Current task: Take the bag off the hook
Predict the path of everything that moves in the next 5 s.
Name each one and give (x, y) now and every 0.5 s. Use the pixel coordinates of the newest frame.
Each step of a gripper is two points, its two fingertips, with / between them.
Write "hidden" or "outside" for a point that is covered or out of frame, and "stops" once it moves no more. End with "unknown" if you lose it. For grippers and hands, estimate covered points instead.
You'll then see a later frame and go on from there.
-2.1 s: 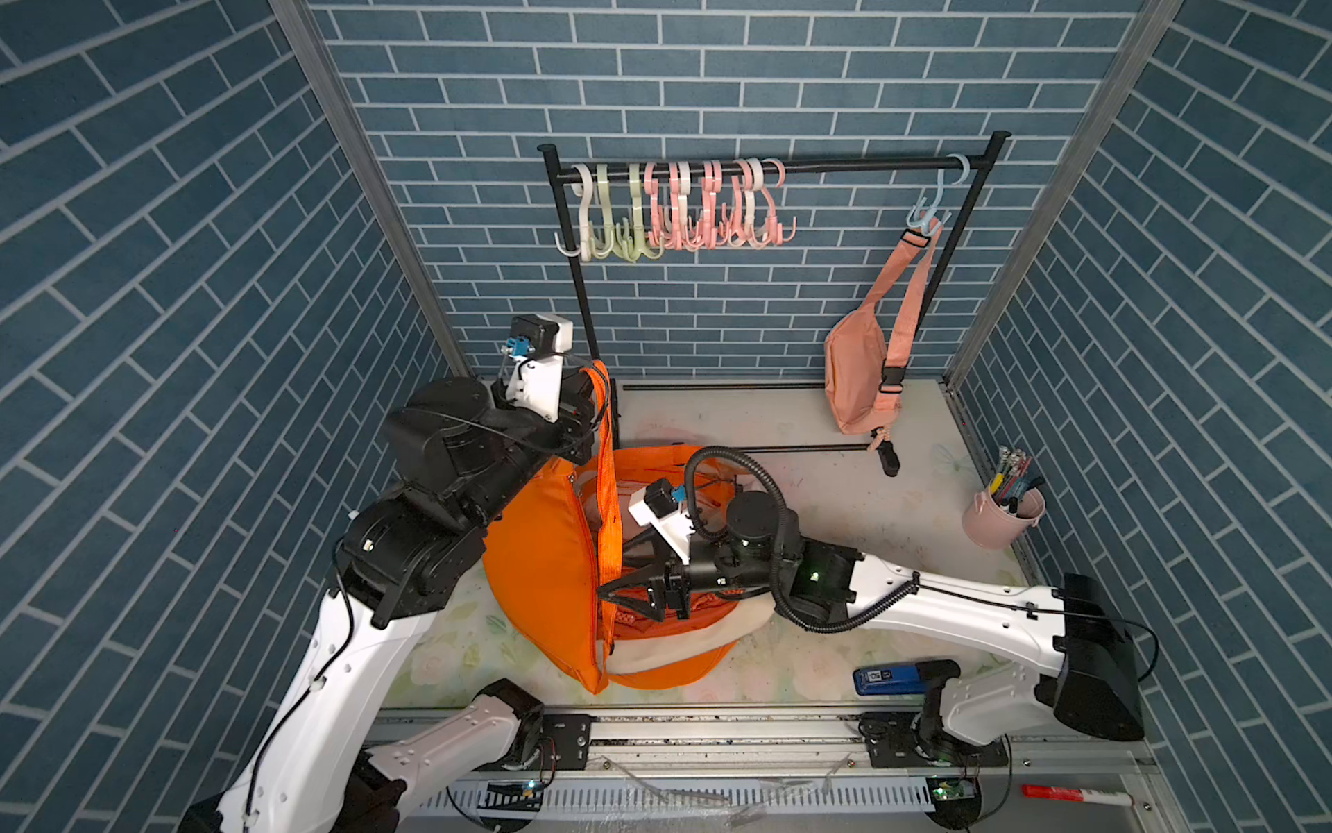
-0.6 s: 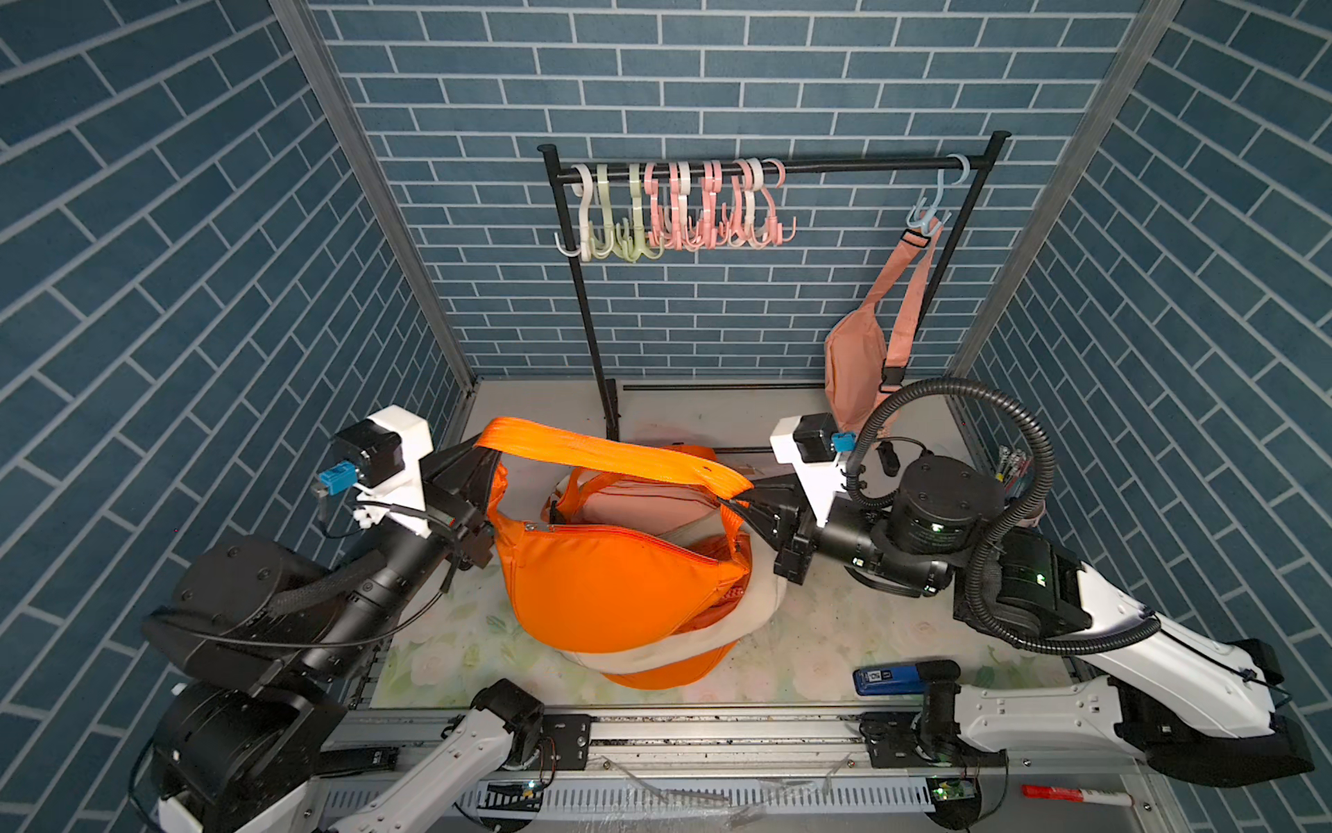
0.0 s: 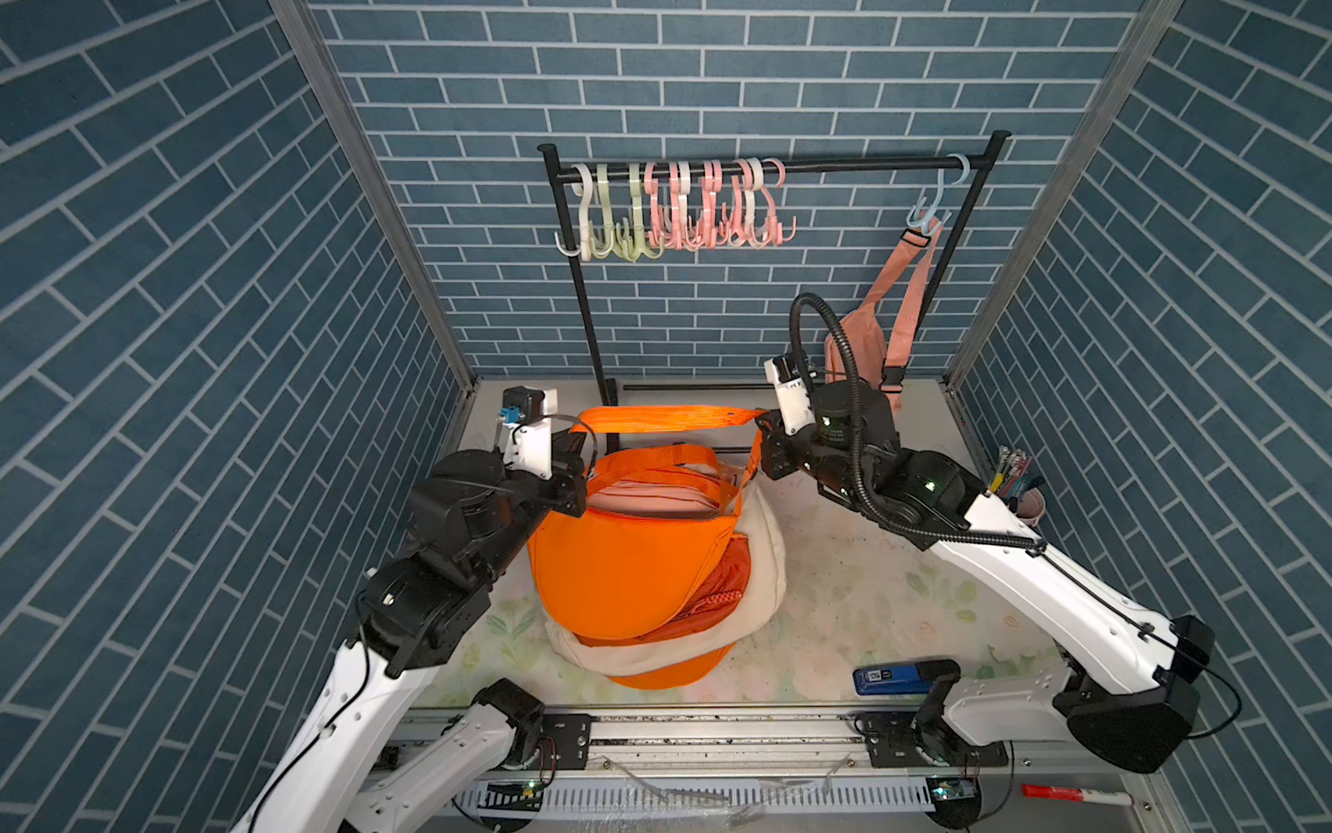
pink waist bag: (870, 354) (870, 354) (870, 354) (870, 354) (870, 354) (870, 354) (870, 354) (867, 351) (856, 346) (833, 354) (786, 355)
light blue hook: (935, 200) (935, 200) (935, 200) (935, 200) (935, 200) (935, 200) (935, 200) (935, 200) (920, 196) (883, 198) (830, 198)
robot's left gripper: (582, 430)/(585, 430) (585, 420)/(588, 420) (583, 426)/(606, 425) (559, 418)/(617, 415) (531, 428)/(596, 432) (540, 459)/(601, 466) (539, 456)/(601, 464) (537, 455)/(599, 461) (536, 455)/(598, 461) (538, 455)/(599, 461) (551, 452)/(610, 460)
robot's right gripper: (756, 418)/(757, 417) (737, 427)/(738, 427) (715, 440)/(727, 437) (717, 439)/(746, 432) (801, 377)/(842, 374) (934, 327)/(974, 346) (919, 302)/(946, 316) (913, 263)/(929, 273) (885, 271)/(886, 272) (837, 260)/(838, 260) (782, 264)/(783, 264)

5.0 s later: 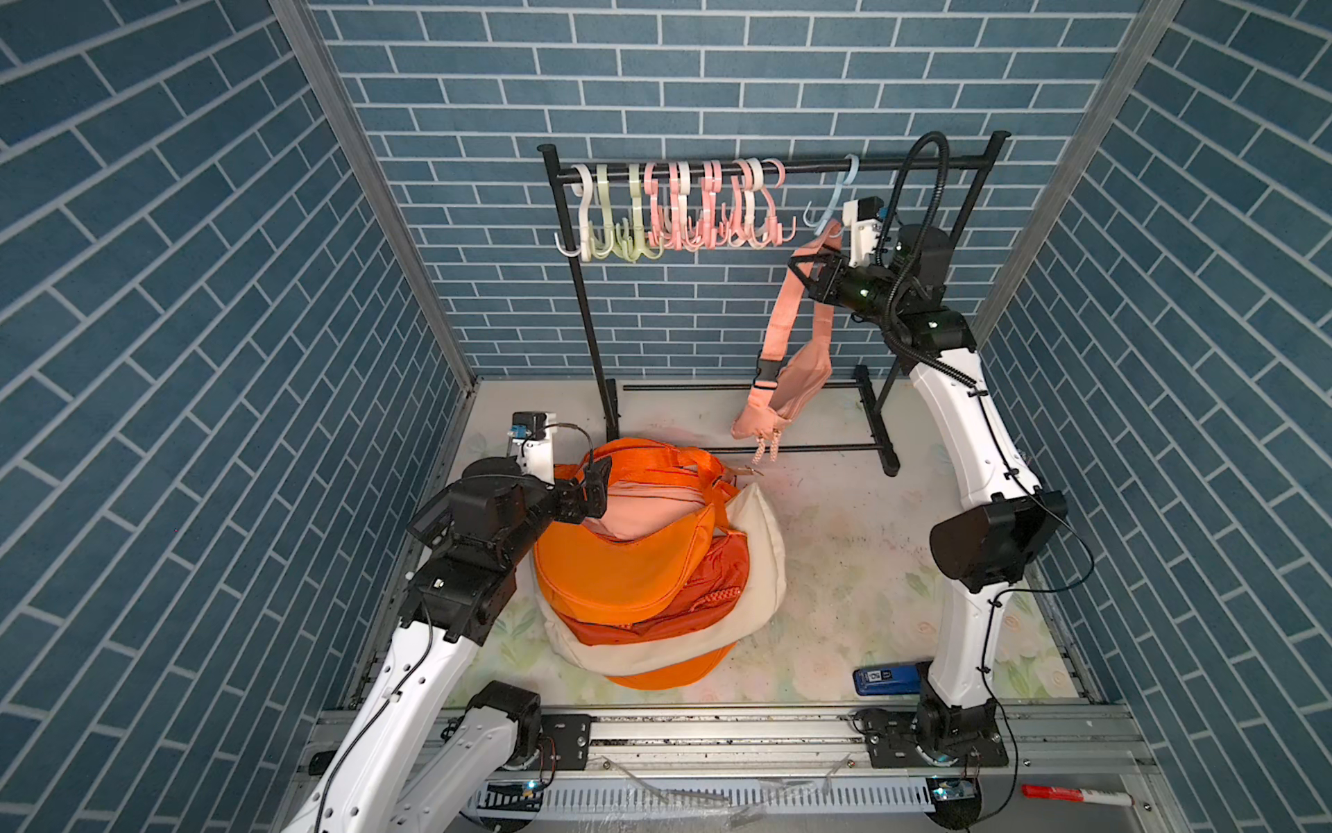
pink waist bag: (789, 356) (749, 340) (741, 352) (743, 354) (744, 355) (739, 358) stops
light blue hook: (835, 198) (774, 200) stops
robot's left gripper: (551, 453)/(609, 460) (573, 405)/(630, 418) (678, 313)/(731, 342) (718, 288)/(767, 317) (741, 299)/(742, 300) (724, 289)/(725, 290) (720, 290)/(722, 291) (725, 289)/(726, 290) stops
robot's right gripper: (788, 262)/(788, 262) (738, 273)/(738, 273) (736, 275)/(736, 275) (734, 276)/(734, 277) (735, 276)/(735, 276) (767, 274)/(780, 279) (794, 297)/(815, 292) (779, 290)/(798, 287) (755, 283)/(773, 280) (772, 301)/(793, 295) (765, 280)/(773, 279)

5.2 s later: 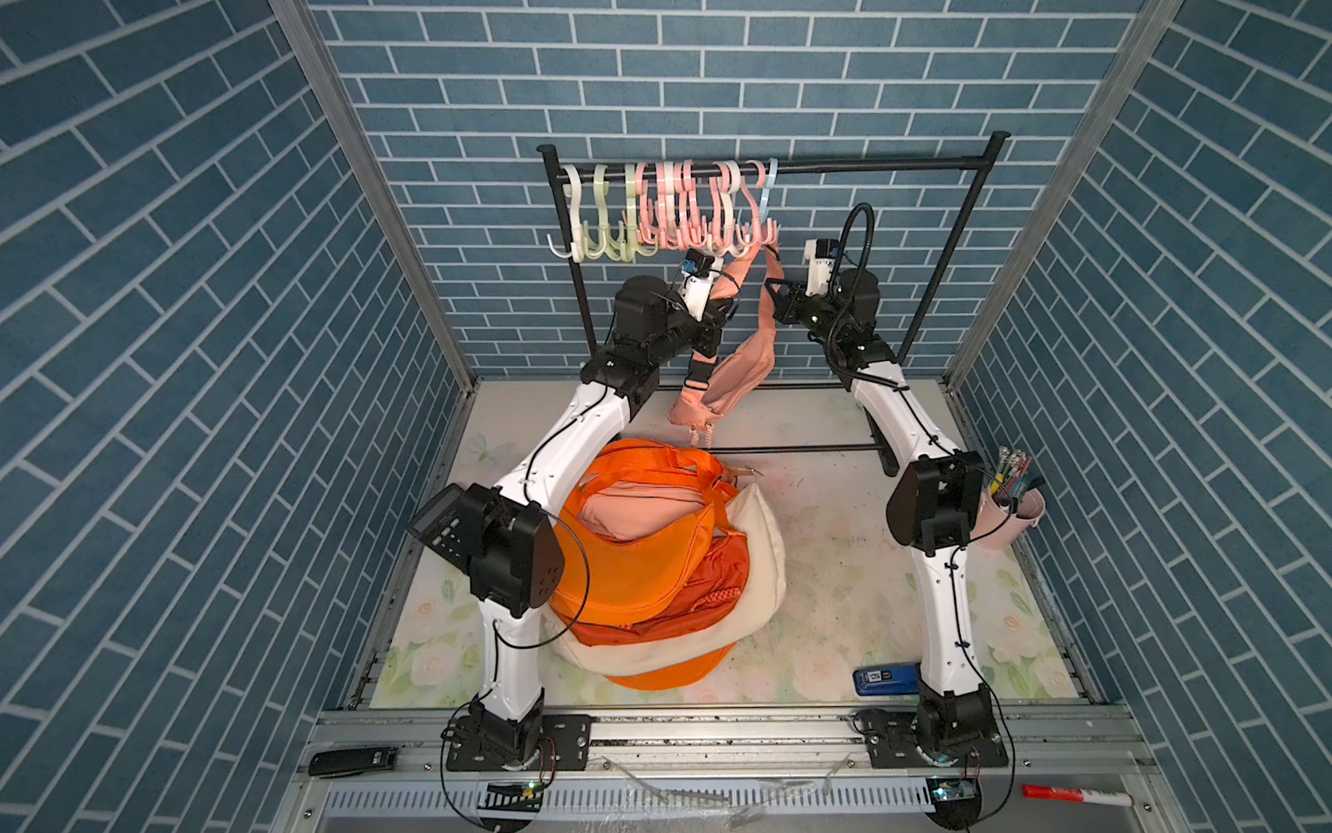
pink waist bag: (728, 356) (746, 346) (756, 333) (764, 321) (772, 308) (769, 365) (727, 417) (684, 484) (652, 541) (663, 542) (663, 544)
robot's left gripper: (729, 299)/(730, 300) (730, 292)/(732, 293) (742, 277)/(743, 277) (757, 277)/(759, 278) (735, 244)/(736, 245) (692, 270)/(694, 271) (630, 326)/(632, 328) (545, 424)/(547, 426) (551, 437)/(553, 438) (587, 451)/(589, 451) (576, 474)/(578, 474)
robot's right gripper: (767, 280)/(768, 280) (782, 272)/(782, 272) (802, 251)/(802, 251) (824, 229)/(825, 229) (854, 218)/(854, 218) (885, 236)/(886, 236) (878, 275)/(878, 275) (781, 376)/(782, 375) (779, 432)/(779, 431) (766, 446)/(766, 446) (745, 468)/(745, 467)

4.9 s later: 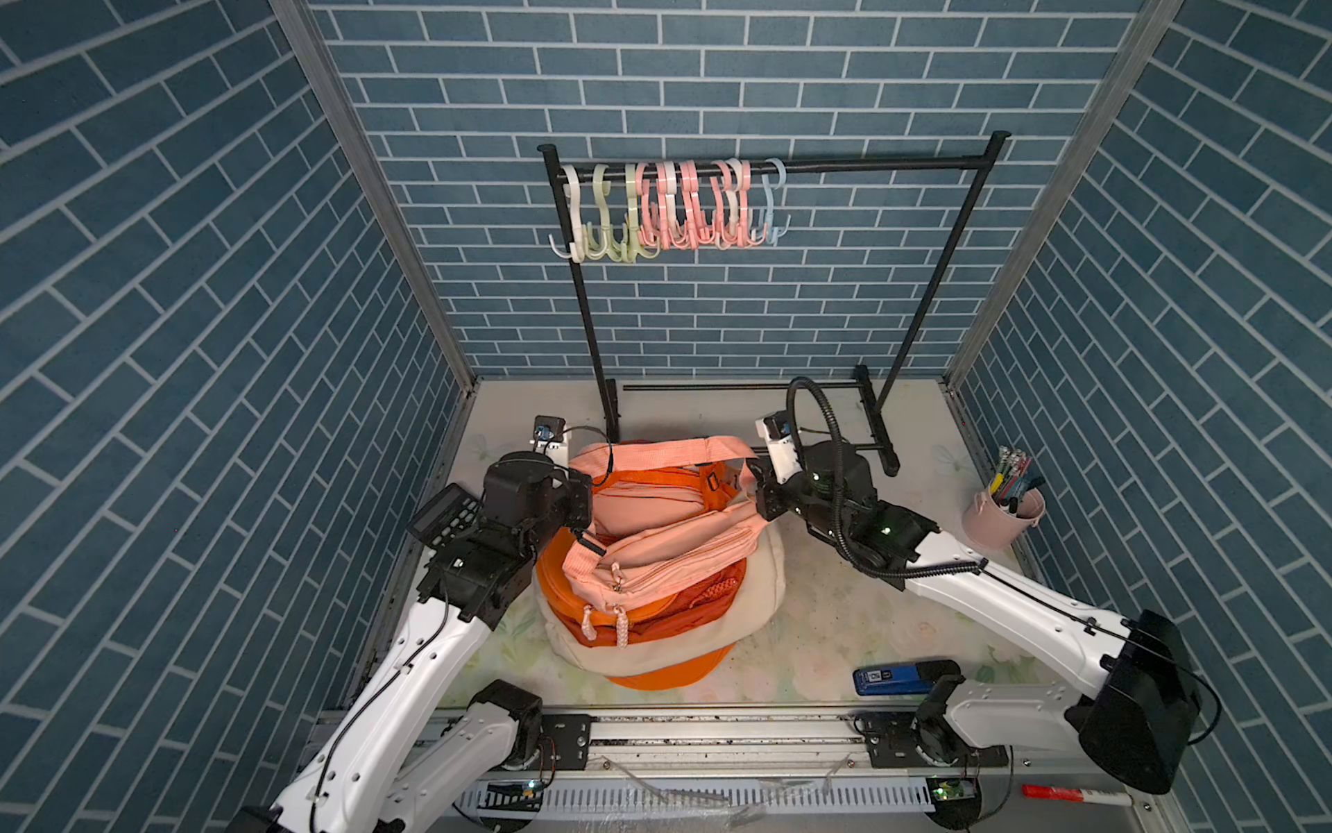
robot's left gripper: (576, 469)/(578, 469) (566, 474)/(588, 473) (549, 474)/(605, 473) (516, 464)/(578, 463) (528, 465)/(588, 468) (520, 473)/(575, 472) stops
robot's right gripper: (750, 460)/(750, 459) (732, 478)/(744, 472) (728, 483)/(757, 470) (751, 458)/(796, 439) (855, 458)/(909, 459) (892, 501)/(947, 510) (904, 493)/(957, 507) (900, 498)/(952, 511) (898, 488)/(950, 499) stops

